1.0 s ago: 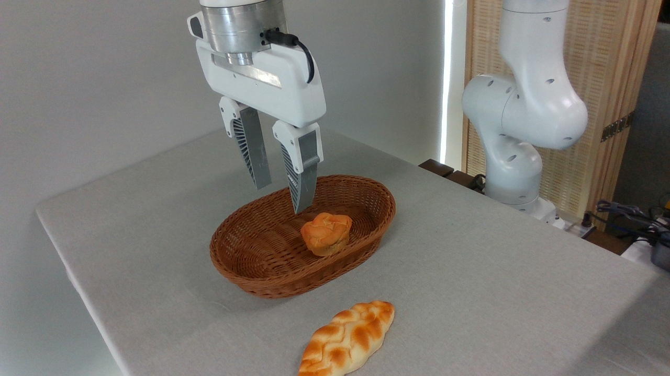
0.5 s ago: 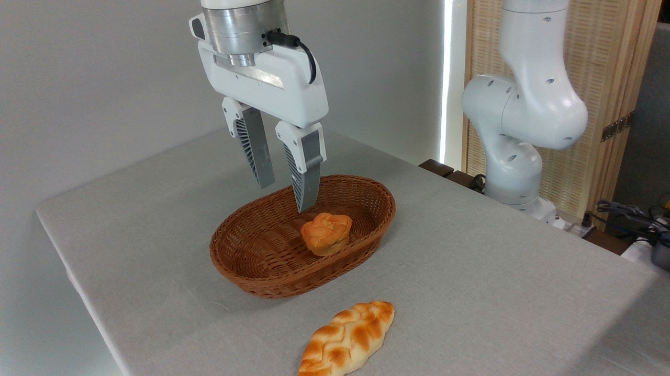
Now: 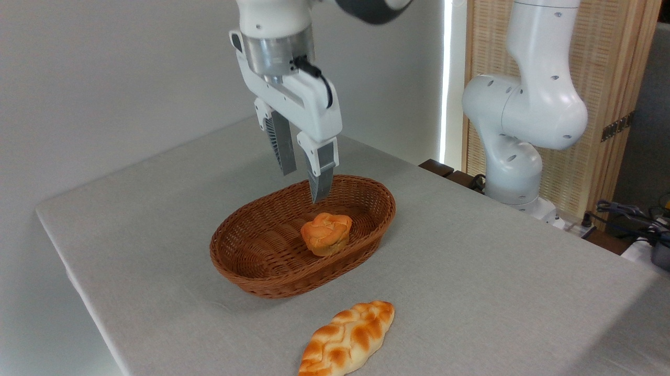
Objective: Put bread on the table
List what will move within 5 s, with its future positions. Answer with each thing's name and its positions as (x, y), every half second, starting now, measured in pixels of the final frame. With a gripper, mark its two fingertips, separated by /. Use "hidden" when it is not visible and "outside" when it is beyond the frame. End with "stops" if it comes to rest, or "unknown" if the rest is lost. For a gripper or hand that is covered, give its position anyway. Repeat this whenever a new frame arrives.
round orange bread bun: (326, 234) (326, 234) (326, 234) (326, 234) (331, 215) (362, 223) (417, 264) (425, 271) (432, 279) stops
robot gripper: (288, 173)/(319, 202) (305, 194)/(325, 219) (315, 213)/(329, 238) (322, 227)/(337, 249) (330, 211)/(339, 225) (360, 221)/(367, 231) (412, 258)/(421, 271) (407, 250)/(425, 272) (403, 242)/(428, 274) (367, 225)/(398, 259) (311, 202)/(345, 232)

